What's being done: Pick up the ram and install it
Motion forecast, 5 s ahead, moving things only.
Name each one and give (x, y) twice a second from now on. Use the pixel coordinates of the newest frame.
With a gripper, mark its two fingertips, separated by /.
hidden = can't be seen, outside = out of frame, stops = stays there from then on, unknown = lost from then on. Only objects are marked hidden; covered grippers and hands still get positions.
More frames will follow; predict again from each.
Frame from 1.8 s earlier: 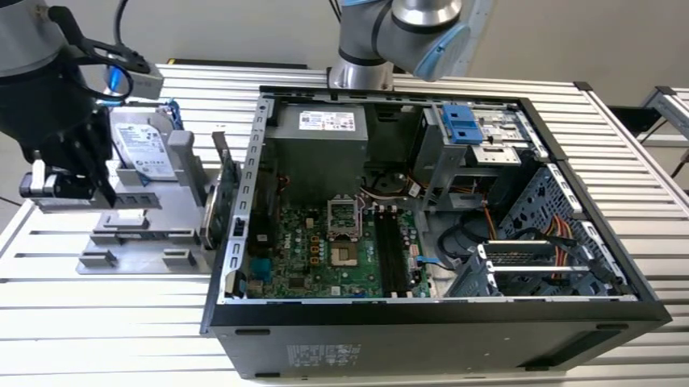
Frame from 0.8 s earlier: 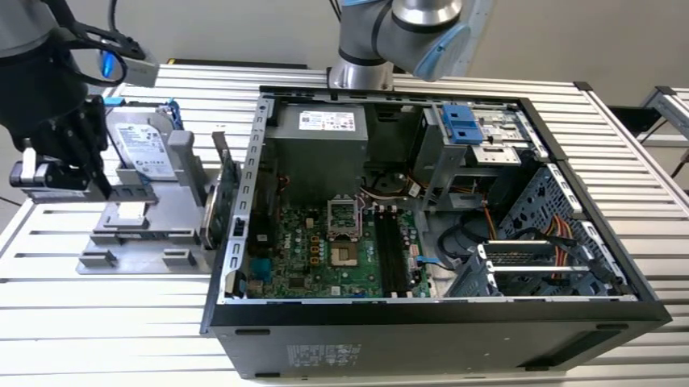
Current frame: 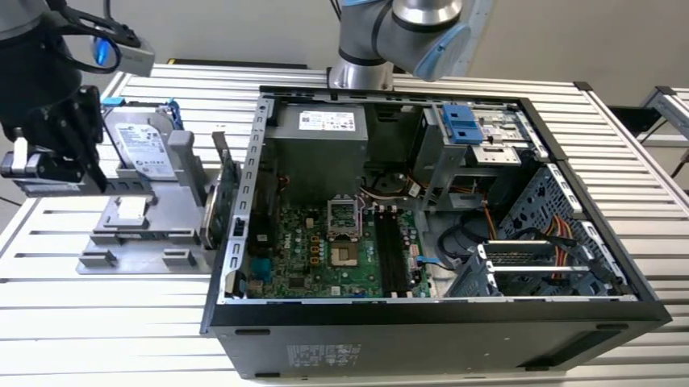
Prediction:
RAM stick: (85, 187) (81, 182) (78, 178) (75, 174) (73, 171) (71, 169) (73, 168) (74, 167) (75, 167) (79, 167) (85, 167)
black robot gripper: (90, 189)/(98, 183) (87, 185)/(95, 178) (84, 180)/(92, 174) (82, 176)/(89, 170) (80, 173)/(87, 166) (79, 171)/(87, 164) (80, 170)/(88, 164) (81, 170)/(89, 163) (82, 169)/(90, 163) (86, 169)/(94, 162) (92, 169)/(99, 162)

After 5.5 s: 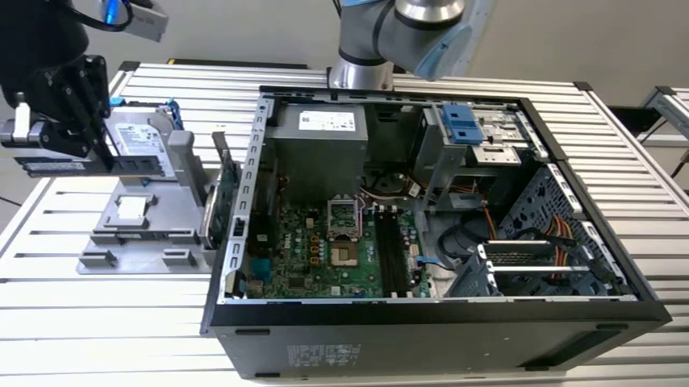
RAM stick: (90, 167) (97, 167) (103, 167) (109, 167) (116, 167) (124, 167) (132, 167) (140, 167) (148, 167) (157, 168) (167, 168)
black robot gripper: (98, 169)/(104, 162) (104, 169)/(111, 162) (111, 169)/(117, 162) (117, 169)/(124, 162) (125, 169)/(131, 162) (132, 169)/(139, 162) (140, 169)/(146, 162) (148, 169)/(154, 162) (157, 170)/(162, 163) (166, 170)/(171, 163) (175, 170)/(181, 163)

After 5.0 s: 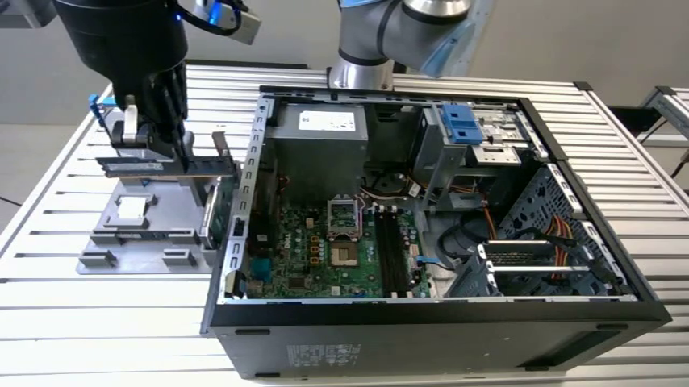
RAM stick: (167, 168) (176, 168) (186, 168) (197, 168) (208, 168) (217, 167) (228, 167) (241, 167) (252, 167) (262, 167) (270, 166)
black robot gripper: (175, 170)/(181, 163) (184, 170)/(190, 163) (195, 170)/(200, 163) (206, 170)/(210, 163) (217, 170)/(221, 163) (226, 169)/(230, 163) (236, 169)/(239, 162) (249, 169)/(251, 162) (259, 169)/(262, 162) (269, 169)/(271, 162) (278, 168)/(279, 162)

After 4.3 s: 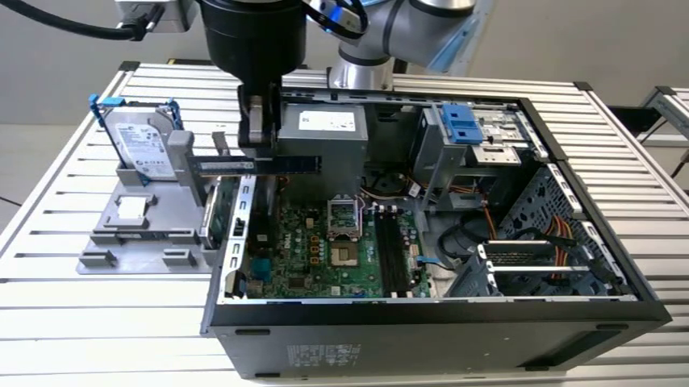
RAM stick: (258, 167) (266, 166) (275, 166) (283, 166) (290, 165) (297, 164) (304, 163) (310, 159) (317, 155) (323, 152) (330, 149)
black robot gripper: (266, 169)/(268, 162) (274, 168)/(276, 162) (283, 168)/(284, 162) (291, 168)/(292, 161) (299, 167)/(300, 160) (307, 166)/(308, 159) (315, 165)/(316, 158) (322, 161)/(322, 154) (328, 157)/(328, 151) (336, 154)/(335, 147) (343, 151)/(342, 145)

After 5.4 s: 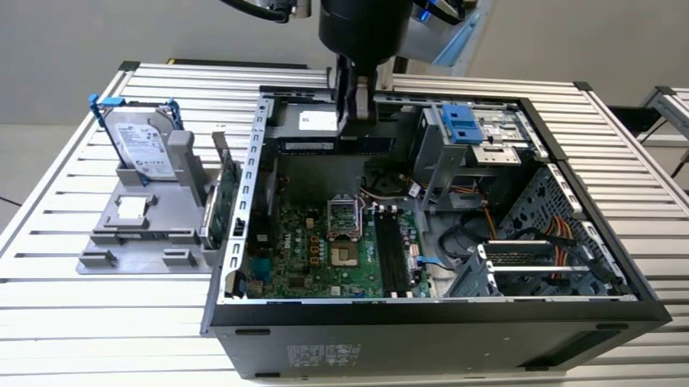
RAM stick: (336, 146) (343, 144) (350, 141) (358, 139) (366, 138) (374, 136) (383, 135) (393, 135) (401, 135) (406, 136) (410, 137)
black robot gripper: (349, 148)/(348, 142) (356, 146)/(355, 139) (364, 143)/(363, 137) (372, 142)/(371, 135) (381, 140)/(379, 133) (389, 138)/(387, 132) (398, 138)/(396, 131) (408, 138)/(405, 131) (416, 138)/(413, 131) (422, 138)/(418, 132) (426, 139)/(422, 133)

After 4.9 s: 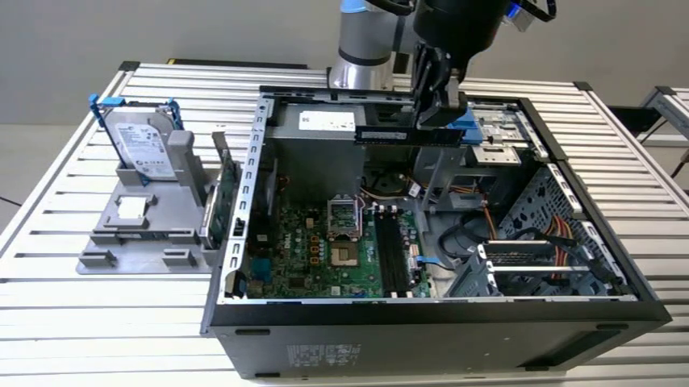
RAM stick: (410, 137) (411, 139) (414, 140) (415, 142) (417, 143) (419, 144) (419, 145) (419, 146) stops
black robot gripper: (425, 139)/(422, 132) (427, 141)/(423, 134) (430, 142)/(426, 136) (431, 144)/(427, 137) (433, 145)/(429, 139) (435, 146)/(431, 140) (435, 147)/(431, 140) (435, 148)/(431, 142) (437, 151)/(432, 145) stops

